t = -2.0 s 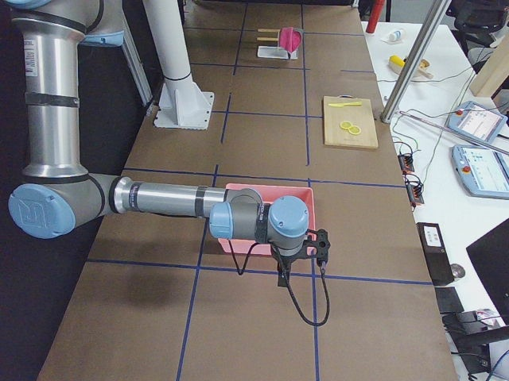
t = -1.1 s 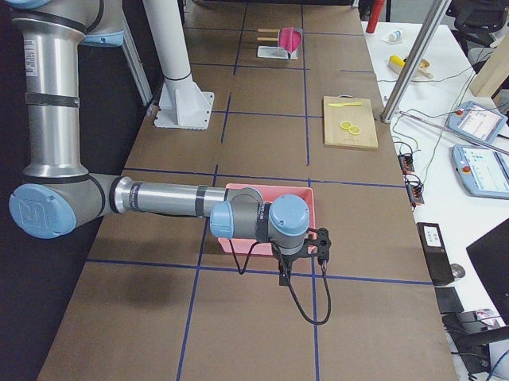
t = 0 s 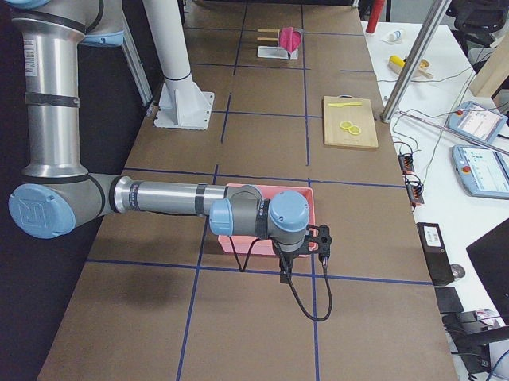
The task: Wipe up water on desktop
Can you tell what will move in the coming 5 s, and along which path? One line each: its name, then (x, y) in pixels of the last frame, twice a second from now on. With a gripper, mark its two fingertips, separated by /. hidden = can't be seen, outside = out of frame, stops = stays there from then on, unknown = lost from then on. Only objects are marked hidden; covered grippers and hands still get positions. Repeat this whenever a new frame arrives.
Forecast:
pink cloth: (290, 40) (290, 40) (290, 40) (290, 40) (290, 40) (290, 40) (290, 40) (290, 40) (291, 39) (293, 29) (296, 19)
robot's left gripper: outside outside/(286, 4) (285, 16)/(284, 21) (289, 23)/(288, 28) (290, 26)/(289, 31) (290, 27)/(289, 31) (289, 28)/(289, 32) (289, 29)/(289, 33) (289, 31)/(289, 32) (289, 29)/(289, 30) (293, 10)/(294, 11)
robot's right gripper: (287, 246)/(286, 275) (287, 245)/(286, 274) (289, 242)/(289, 271) (288, 243)/(287, 272) (289, 242)/(288, 272) (289, 241)/(288, 271) (290, 241)/(289, 270) (290, 241)/(289, 270) (290, 240)/(290, 269) (293, 238)/(292, 267) (293, 234)/(293, 263)

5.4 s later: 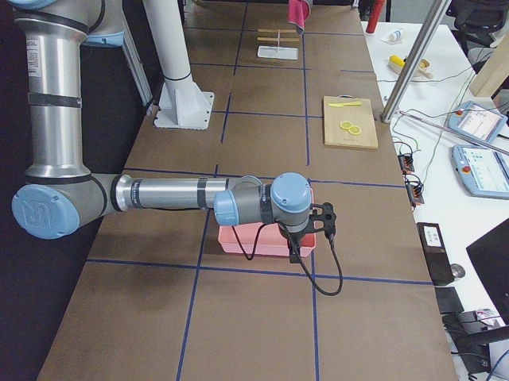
pink cloth: (298, 12) (297, 23) (297, 34) (298, 44) (296, 53) (288, 62) (281, 70) (276, 73) (274, 75) stops
robot's left gripper: (297, 2)/(297, 3) (298, 11)/(298, 12) (295, 25)/(296, 26) (297, 36)/(297, 36) (297, 44)/(298, 44) (290, 54)/(290, 54) (282, 60)/(282, 60) (275, 64)/(275, 64) (272, 66)/(272, 66) stops
robot's right gripper: (294, 225)/(296, 253) (313, 163)/(317, 186) (306, 110)/(313, 127) (287, 89)/(298, 103) (271, 81)/(282, 93) (266, 75)/(280, 85) (264, 74)/(278, 84) (262, 73)/(276, 83) (262, 73)/(276, 83) (264, 72)/(274, 80) (269, 75)/(270, 76)

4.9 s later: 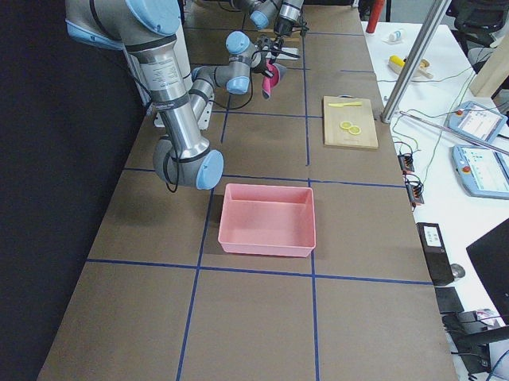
pink cloth: (273, 77) (273, 77) (273, 78) (274, 79) (273, 92) (270, 105) (264, 117) (260, 130) (267, 149) (270, 152) (272, 151)
robot's left gripper: (271, 67)/(271, 67) (271, 66)/(271, 66) (279, 59)/(277, 59) (293, 45)/(293, 45) (307, 28)/(307, 29) (312, 18)/(310, 23) (306, 7)/(302, 15) outside/(301, 5) outside/(301, 2) stops
robot's right gripper: (268, 75)/(270, 76) (269, 75)/(269, 75) (269, 75)/(270, 76) (270, 75)/(270, 76) (270, 87)/(271, 87) (268, 99)/(269, 100) (263, 108)/(264, 109) (257, 125)/(257, 126) (267, 146)/(267, 147) (285, 163)/(286, 164) (289, 159)/(289, 160)

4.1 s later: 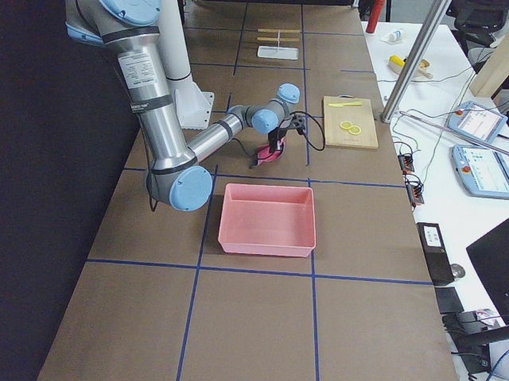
pink cloth: (269, 153) (270, 152) (272, 150) (271, 149) (253, 145) (253, 147) (273, 154) (287, 155) (297, 148) (307, 142) (302, 158)
robot's left gripper: outside/(301, 2) outside/(300, 1) outside/(299, 0) outside/(299, 1) outside/(299, 0) outside outside outside/(298, 0) outside outside outside
robot's right gripper: (270, 151)/(270, 152) (288, 163)/(288, 163) (286, 157)/(286, 158) (259, 143)/(259, 143) (234, 135)/(234, 136) (244, 146)/(244, 146) (271, 160)/(271, 161) (293, 156)/(293, 157) (313, 149)/(313, 150) (316, 129)/(316, 130) (294, 164)/(294, 165)

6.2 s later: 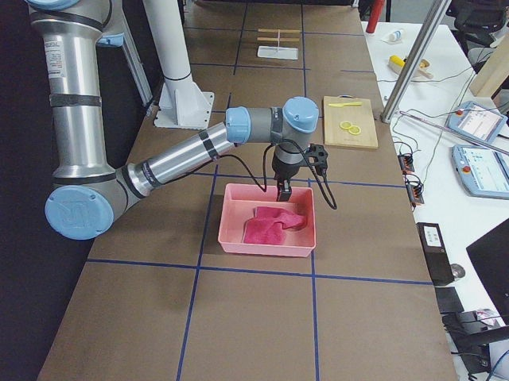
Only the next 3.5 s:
robot's right gripper: (277, 181)/(279, 200) (280, 190)/(281, 215) (291, 223)/(291, 252) (289, 239)/(291, 269) (286, 251)/(287, 281) (285, 259)/(286, 289) stops

